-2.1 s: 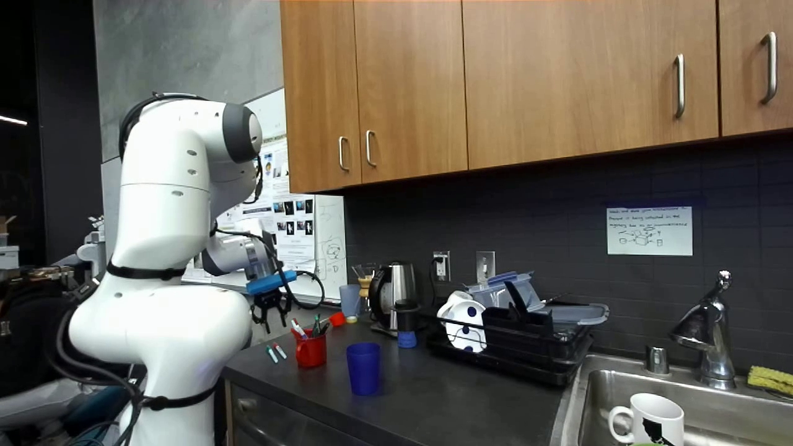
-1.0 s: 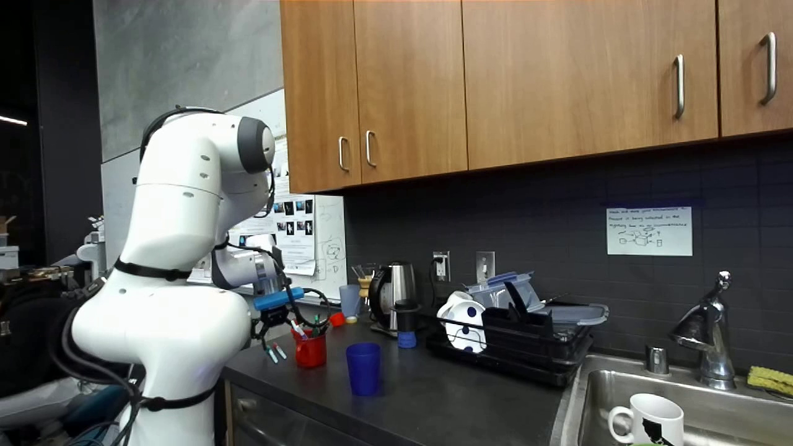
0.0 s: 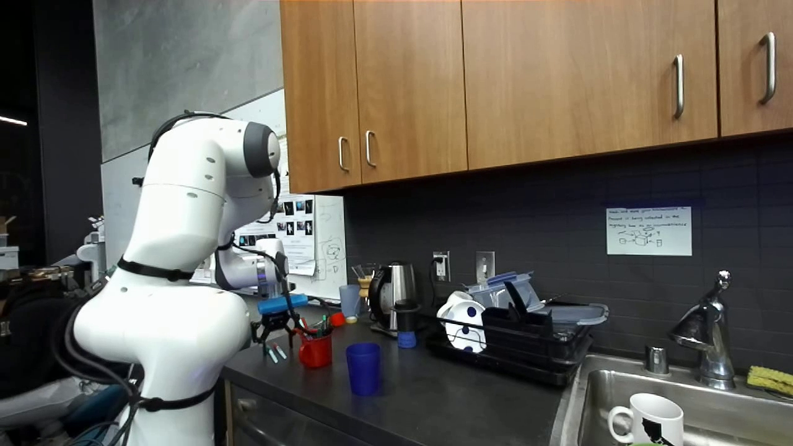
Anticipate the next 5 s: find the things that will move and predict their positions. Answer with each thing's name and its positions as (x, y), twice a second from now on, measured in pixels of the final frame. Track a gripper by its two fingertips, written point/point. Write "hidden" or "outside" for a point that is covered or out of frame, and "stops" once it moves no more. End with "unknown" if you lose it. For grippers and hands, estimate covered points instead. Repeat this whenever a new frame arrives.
green-capped marker: (271, 353) (273, 352) (274, 351) (277, 346) (282, 329) (289, 303) (301, 285) (327, 290) (352, 294) (365, 300) (369, 304)
red-capped marker: (279, 351) (277, 351) (277, 350) (280, 345) (284, 328) (291, 302) (303, 284) (330, 289) (355, 294) (368, 301) (372, 305)
gripper: (291, 347)/(267, 353) (277, 350)/(268, 353) (278, 350)/(270, 352) (281, 345)/(274, 347) (285, 329)/(278, 331) (291, 303)/(285, 306) (304, 282)/(297, 286) (334, 285)/(327, 288) (362, 295)/(354, 297) (377, 301)/(369, 304) (377, 306)/(369, 308)

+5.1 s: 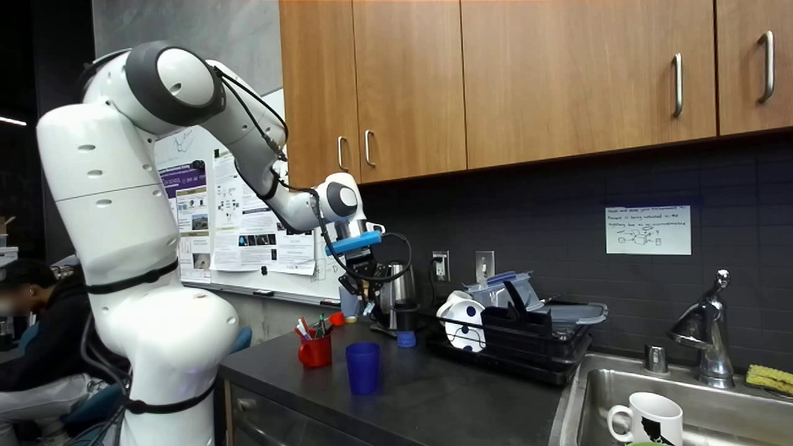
green-capped marker: (369, 305) (363, 306) (357, 307) (355, 308) (355, 308) (372, 309) (404, 317) (428, 332) (445, 351) (458, 370) (466, 391)
red-capped marker: (372, 306) (365, 307) (359, 308) (357, 310) (358, 310) (376, 311) (408, 318) (432, 333) (449, 351) (463, 369) (471, 390)
gripper: (377, 306)/(368, 308) (372, 306)/(363, 309) (366, 308)/(358, 310) (364, 308)/(356, 310) (364, 308)/(356, 311) (381, 308)/(372, 310) (418, 313)/(408, 314) (442, 331)/(432, 331) (461, 349)/(451, 348) (473, 368)/(462, 366) (482, 388)/(470, 385)

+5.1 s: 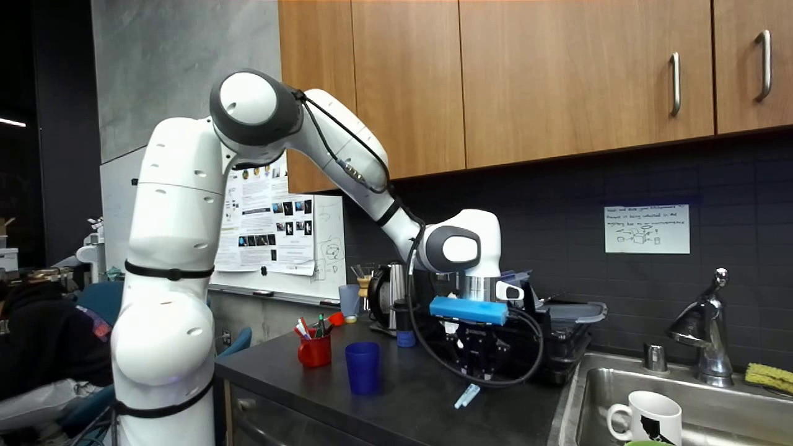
green-capped marker: (467, 394) (468, 400) (463, 401) (471, 416) stops
red-capped marker: (472, 393) (474, 399) (481, 403) (492, 402) (494, 401) (504, 401) (497, 403) stops
gripper: (483, 391)/(471, 388) (483, 400)/(472, 397) (489, 401)/(467, 395) (500, 398)/(458, 387) (501, 397)/(458, 387) (511, 394)/(467, 389) (499, 399)/(456, 391) (504, 394)/(461, 388) (501, 396)/(467, 391) (496, 397)/(472, 394) (489, 396)/(484, 395)

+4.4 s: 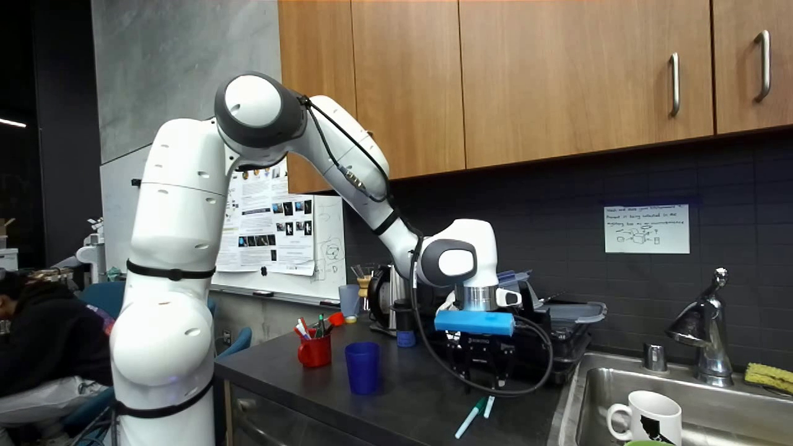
red-capped marker: (491, 403) (493, 404) (494, 405) (497, 408) (498, 416) (495, 423) stops
gripper: (499, 396)/(469, 392) (488, 396)/(483, 396) (496, 398)/(486, 397) (504, 402)/(471, 396) (506, 410)/(462, 399) (504, 421)/(460, 408) (508, 417)/(464, 405) (515, 391)/(472, 384) (492, 376)/(448, 371) (487, 376)/(444, 372) (451, 376)/(410, 373)

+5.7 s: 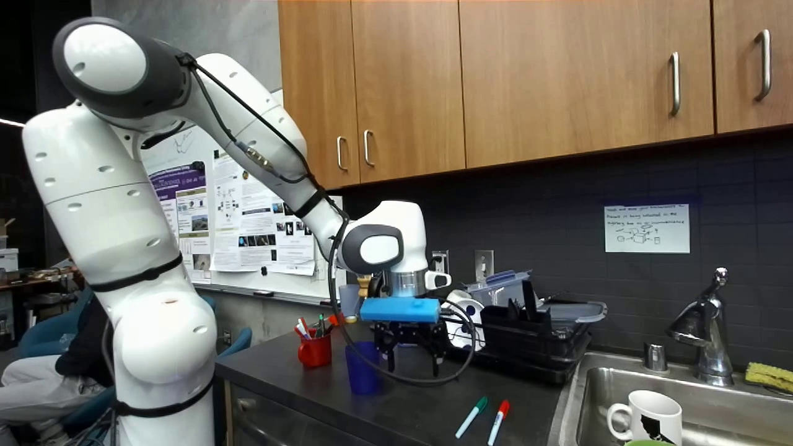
gripper: (435, 374)/(394, 371) (430, 372)/(389, 370) (409, 335)/(371, 341) (371, 310)/(337, 319) (339, 305)/(306, 314) (326, 318)/(295, 328) (325, 334)/(296, 345) (323, 335)/(295, 346) (319, 338)/(297, 347) (314, 339)/(307, 342) (313, 339)/(307, 342)

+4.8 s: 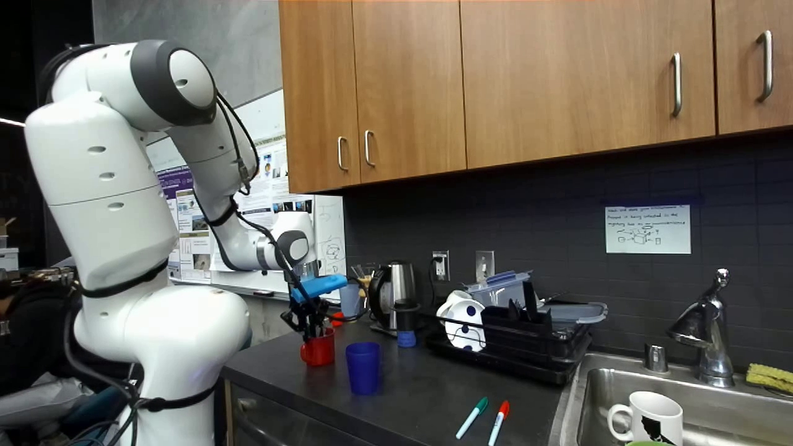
green-capped marker: (317, 342) (317, 342) (316, 341) (315, 341) (315, 341) (315, 341) (315, 341) (315, 339) (317, 331) (327, 310) (336, 291)
gripper: (313, 339)/(307, 342) (313, 338)/(307, 341) (316, 328)/(311, 331) (318, 323)/(311, 327) (324, 318)/(302, 329) (317, 320)/(288, 332) (310, 327)/(297, 332) (307, 326)/(303, 328) (310, 315)/(307, 317) (323, 290)/(320, 292) (335, 268)/(332, 269)

